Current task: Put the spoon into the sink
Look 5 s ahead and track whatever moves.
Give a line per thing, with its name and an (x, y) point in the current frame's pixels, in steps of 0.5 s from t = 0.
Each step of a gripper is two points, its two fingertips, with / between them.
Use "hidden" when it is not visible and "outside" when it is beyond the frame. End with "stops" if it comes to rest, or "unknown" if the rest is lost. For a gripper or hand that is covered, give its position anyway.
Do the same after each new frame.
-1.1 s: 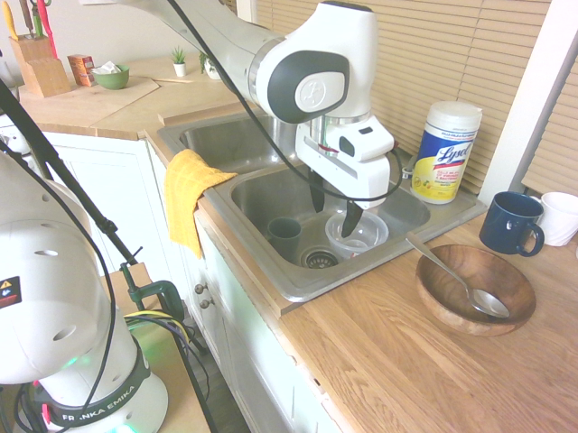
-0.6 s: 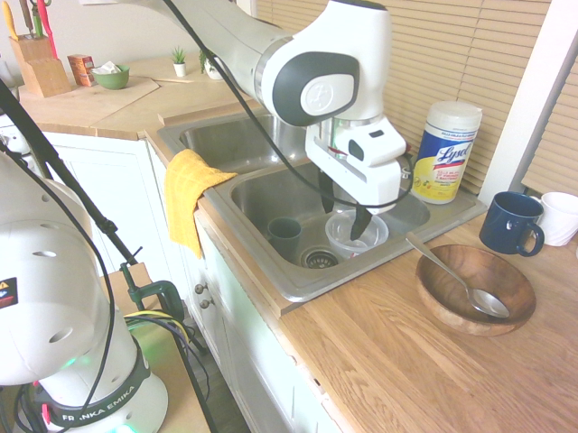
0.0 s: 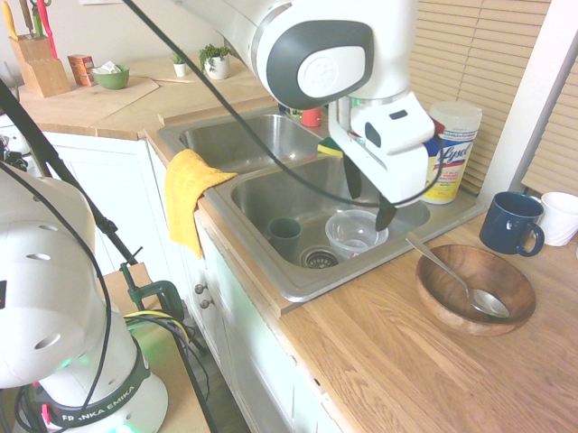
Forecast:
metal spoon: (459, 279) (459, 279) (459, 279) (459, 279) (459, 279) (459, 279) (459, 279) (457, 279) (455, 278) (458, 271) (454, 245)
gripper: (376, 221)/(351, 193) (402, 239)/(381, 205) (429, 257)/(410, 221) (448, 271)/(432, 234) (451, 280)/(439, 241) (447, 291)/(439, 252) (445, 291)/(439, 257) (444, 285)/(440, 266) (445, 277)/(444, 274) (447, 273)/(447, 273) (450, 250)/(450, 250)

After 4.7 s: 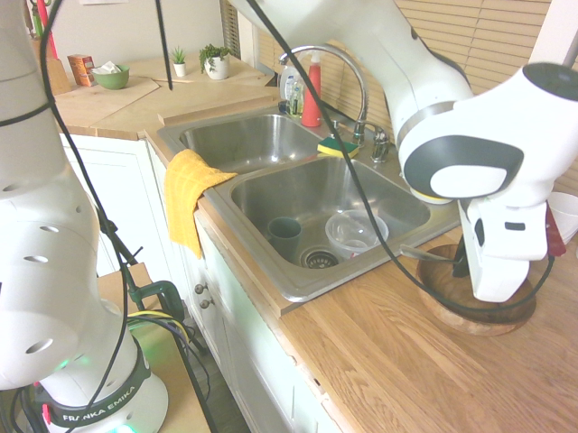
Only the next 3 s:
metal spoon: (461, 265) (448, 227) (402, 170) (331, 162) (314, 217) (310, 237) (317, 230)
gripper: (452, 263)/(452, 263) (444, 231)/(444, 231) (402, 174)/(402, 174) (326, 164)/(326, 164) (313, 220)/(313, 220) (310, 242)/(310, 242) (315, 236)/(314, 235)

